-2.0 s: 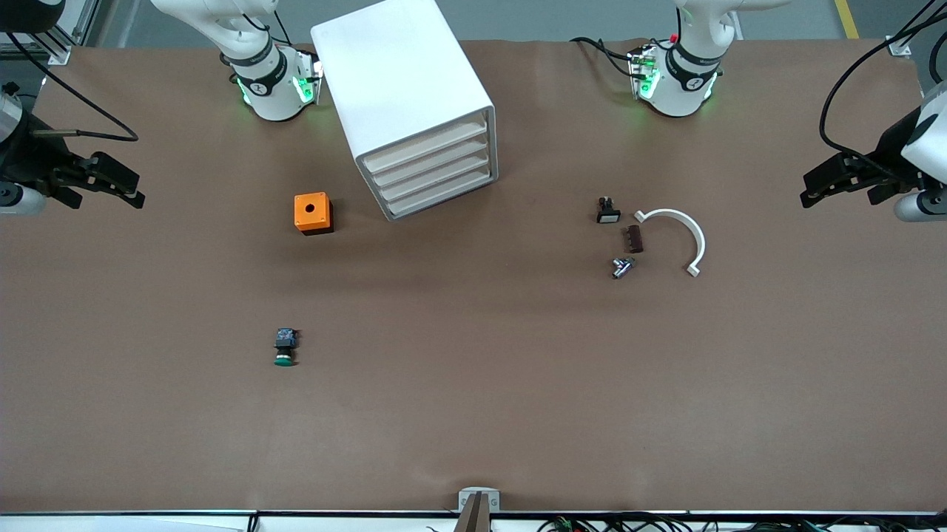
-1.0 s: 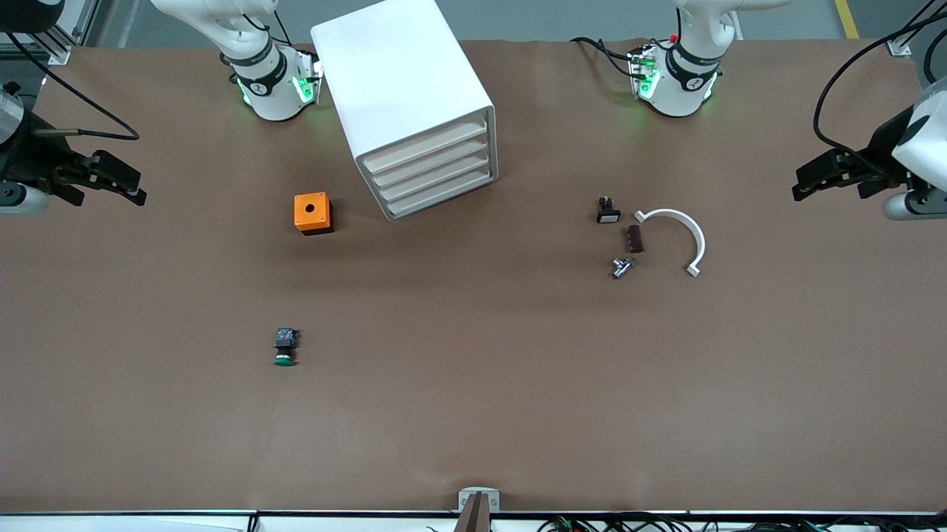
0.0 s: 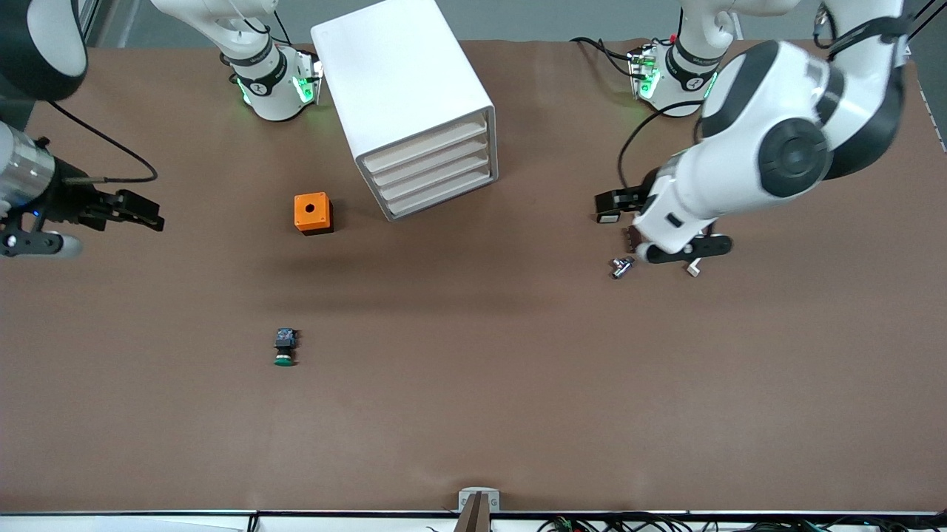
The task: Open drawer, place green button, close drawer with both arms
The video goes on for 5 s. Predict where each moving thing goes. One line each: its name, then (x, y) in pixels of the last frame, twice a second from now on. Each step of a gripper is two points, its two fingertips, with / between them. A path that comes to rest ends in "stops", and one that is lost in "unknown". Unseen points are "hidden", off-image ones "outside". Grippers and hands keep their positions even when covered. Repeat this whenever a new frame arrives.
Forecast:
green push button: (286, 347) (286, 347) (286, 347) (286, 347) (286, 347) (286, 347) (286, 347) (286, 347) (285, 347) (284, 342) (306, 324)
robot's left gripper: (603, 206)/(653, 200) (543, 215)/(586, 199) (513, 222)/(550, 196) (493, 248)/(518, 210) (486, 252)/(502, 213) (475, 246)/(479, 209) (472, 232)/(471, 203) (463, 200)/(461, 178) (462, 187)/(460, 173) (461, 174)/(459, 161) (456, 154)/(455, 146)
robot's right gripper: (107, 226)/(160, 226) (127, 265)/(176, 267) (199, 316)/(241, 321) (245, 340)/(283, 348) (260, 342)/(296, 351) (265, 338)/(301, 347) (270, 334)/(303, 343) (274, 336)/(302, 343) (280, 339)/(296, 343) (281, 331)/(297, 336) (299, 307)/(315, 316)

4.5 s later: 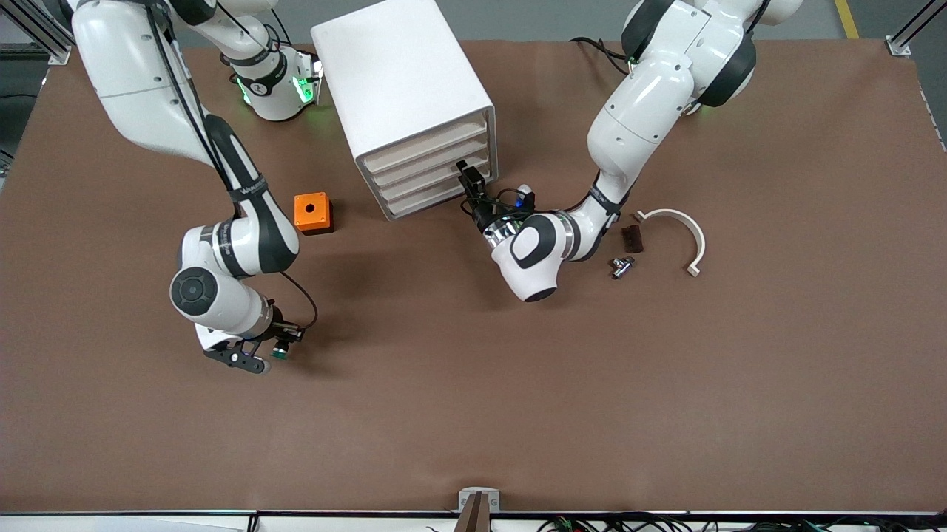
green push button: (283, 343) (304, 325) (326, 307) (348, 289) (368, 269) (391, 248) (430, 224) (457, 212) (472, 205) stops
white drawer: (416, 142) (417, 144) (418, 146) (419, 148) (428, 166) (436, 182) (441, 192) stops
robot's left gripper: (461, 175)/(459, 162) (457, 155)/(455, 146) (458, 154)/(457, 152) (463, 161)/(462, 160) (474, 182)/(473, 180) (488, 202)/(488, 200) (493, 208)/(492, 205) (498, 217)/(498, 210) (499, 244)/(504, 219) (504, 267)/(520, 233) (509, 270)/(536, 238)
robot's right gripper: (281, 332)/(297, 337) (298, 308)/(314, 316) (318, 290)/(333, 301) (353, 273)/(367, 284) (369, 257)/(383, 269) (398, 233)/(411, 245) (436, 213)/(447, 226) (461, 201)/(471, 214) (475, 193)/(485, 206) (480, 193)/(490, 206) (480, 186)/(501, 214)

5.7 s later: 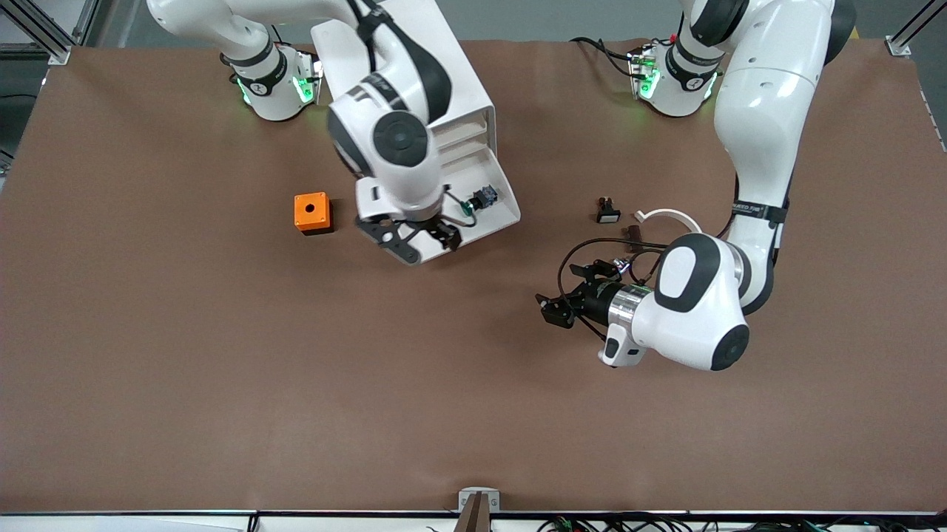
white drawer: (444, 198) (444, 198) (444, 198) (444, 198) (444, 198) (443, 196) (439, 188) (430, 170) (423, 156) (418, 147) (416, 142)
robot's left gripper: (538, 298)/(569, 270) (530, 302)/(566, 279) (507, 306)/(542, 281) (479, 294)/(514, 271) (461, 277)/(495, 258) (452, 263)/(486, 245) (442, 251)/(477, 235) (427, 233)/(461, 216) (420, 218)/(453, 200) (412, 204)/(444, 185) (412, 204)/(442, 183)
robot's right gripper: (408, 219)/(444, 244) (272, 237)/(318, 254) (164, 241)/(216, 247) (105, 241)/(159, 241) (84, 230)/(141, 231) (86, 232)/(143, 233) (67, 234)/(127, 234) (80, 223)/(139, 222) (86, 213)/(147, 209) (72, 212)/(132, 211) (68, 207)/(130, 206)

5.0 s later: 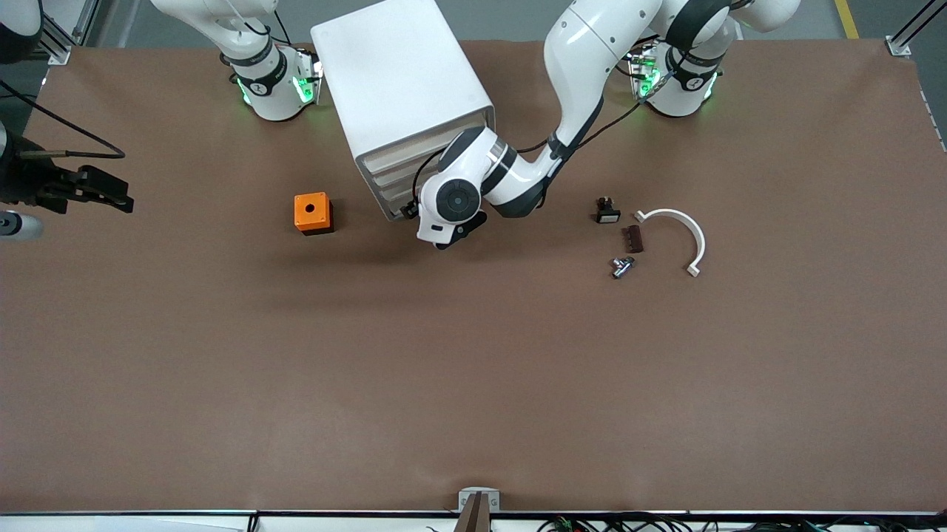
robot's left gripper: (412, 204)/(442, 183) (412, 215)/(443, 193) (445, 248)/(478, 221) (518, 235)/(559, 211) (611, 206)/(662, 191) (693, 210)/(747, 201) (744, 200)/(800, 195) (764, 207)/(820, 204) (782, 198)/(841, 194) (791, 174)/(852, 170) (794, 177)/(856, 172)

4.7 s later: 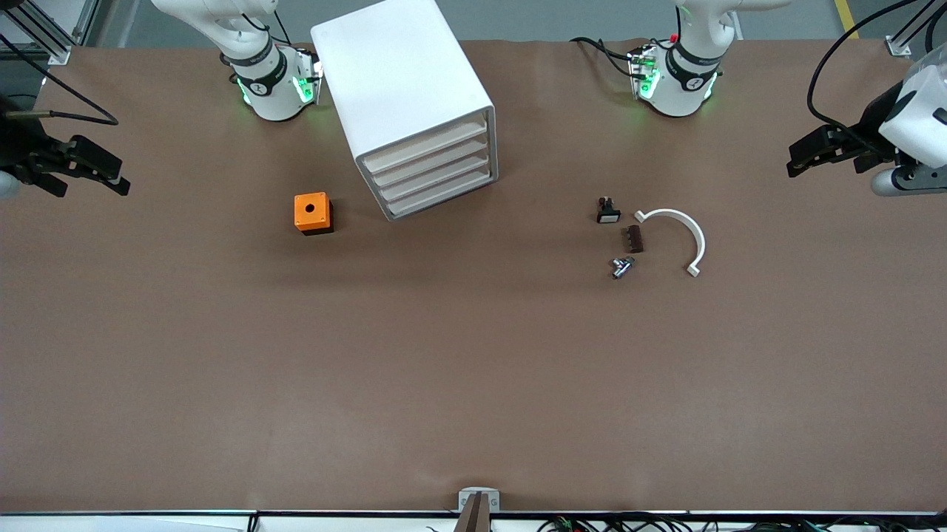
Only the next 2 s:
robot's left gripper: (790, 172)/(852, 168) (797, 182)/(860, 178) (800, 186)/(863, 181) stops

